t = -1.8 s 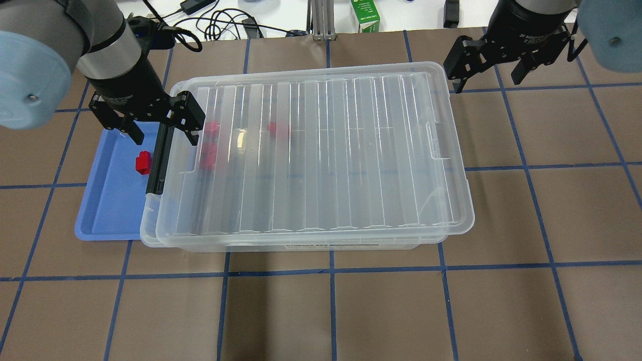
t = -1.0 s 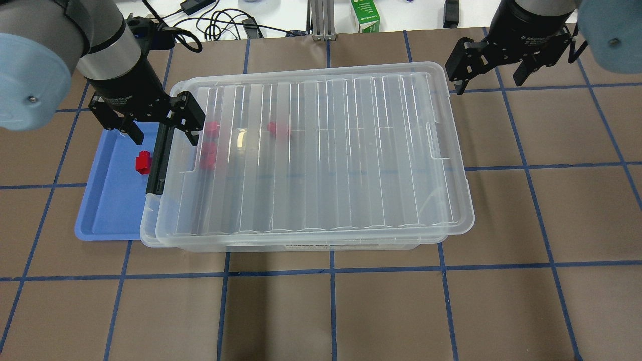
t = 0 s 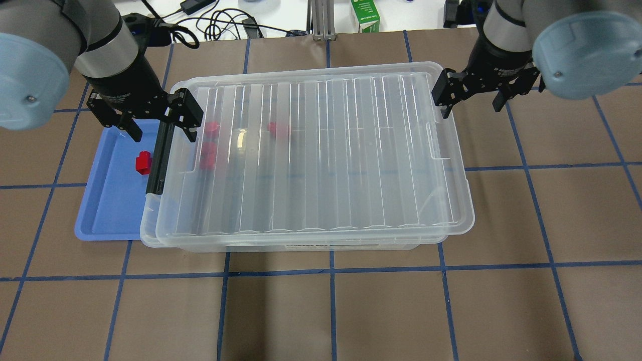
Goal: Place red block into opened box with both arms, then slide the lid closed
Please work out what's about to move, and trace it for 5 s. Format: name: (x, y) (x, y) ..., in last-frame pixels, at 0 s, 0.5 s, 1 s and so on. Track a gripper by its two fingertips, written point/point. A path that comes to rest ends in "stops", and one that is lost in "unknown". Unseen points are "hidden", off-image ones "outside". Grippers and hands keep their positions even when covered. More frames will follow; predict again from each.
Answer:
clear plastic lid: (312, 154) (312, 154) (312, 154) (316, 154) (327, 154) (344, 154) (368, 153) (392, 152) (412, 152) (423, 152) (430, 152)
red block: (143, 162) (143, 162) (143, 162) (143, 162) (143, 162) (143, 162) (143, 162) (143, 162) (143, 163) (132, 148) (103, 123)
robot's left gripper: (143, 138)/(193, 138) (132, 137)/(181, 136) (82, 138)/(129, 132) (59, 140)/(101, 135) (72, 142)/(110, 138) (99, 149)/(133, 145) (119, 159)/(149, 154) (130, 168)/(159, 162) (143, 171)/(155, 169) (134, 156)/(145, 154) (103, 129)/(117, 127)
robot's right gripper: (446, 114)/(494, 109) (436, 137)/(479, 131) (436, 139)/(479, 134) (449, 136)/(491, 129) (460, 137)/(502, 128) (475, 140)/(516, 131) (497, 139)/(537, 129) (521, 140)/(561, 127) (543, 139)/(585, 129) (552, 140)/(594, 130) (558, 139)/(601, 130)

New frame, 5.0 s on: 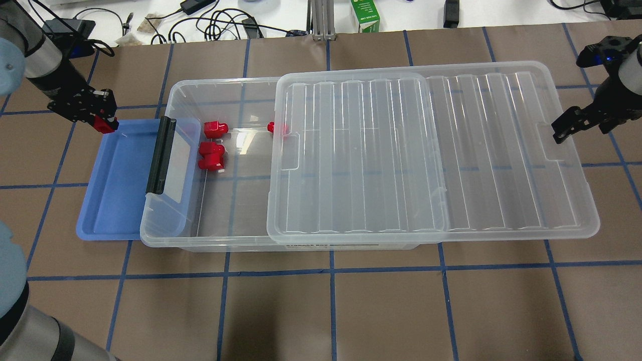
red block: (102, 122) (131, 112) (161, 104) (203, 128) (217, 146) (225, 158) (230, 165) (236, 171) stops
robot's left gripper: (103, 128)/(116, 127) (110, 106)/(125, 105) (168, 113)/(183, 112) (205, 136)/(219, 134) (217, 153)/(231, 151) (224, 164)/(237, 163) (228, 171)/(241, 170) (228, 174)/(245, 173) (209, 153)/(244, 150) (175, 113)/(215, 112) (132, 99)/(179, 98)
robot's right gripper: (559, 139)/(602, 130) (566, 136)/(610, 128) (583, 128)/(633, 119) (605, 97)/outside (550, 87)/(608, 84) (472, 83)/(527, 82) (466, 84)/(520, 83) (466, 83)/(521, 82) (476, 80)/(530, 79) (559, 74)/(616, 67) outside

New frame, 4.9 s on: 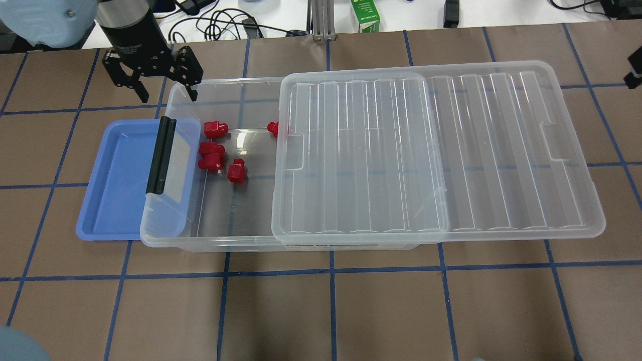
clear plastic lid: (435, 152) (435, 152) (435, 152) (433, 152) (412, 151) (381, 152) (355, 153) (321, 154) (305, 155) stops
robot's left gripper: (142, 100)/(188, 98) (115, 100)/(165, 99) (130, 113)/(179, 111) (134, 119)/(183, 117) (134, 119)/(183, 117) (132, 111)/(181, 109) (120, 109)/(171, 107) (104, 104)/(159, 102) (104, 105)/(160, 102) (100, 106)/(157, 104) (100, 110)/(157, 108)
robot's right gripper: (639, 88)/outside (620, 138)/outside (592, 159)/(638, 153) (580, 158)/(624, 154) (556, 151)/(599, 149) (524, 146)/(567, 146) (488, 143)/(531, 143) (465, 142)/(508, 141) (454, 142)/(496, 140) (467, 125)/(512, 121) (487, 104)/(540, 99)

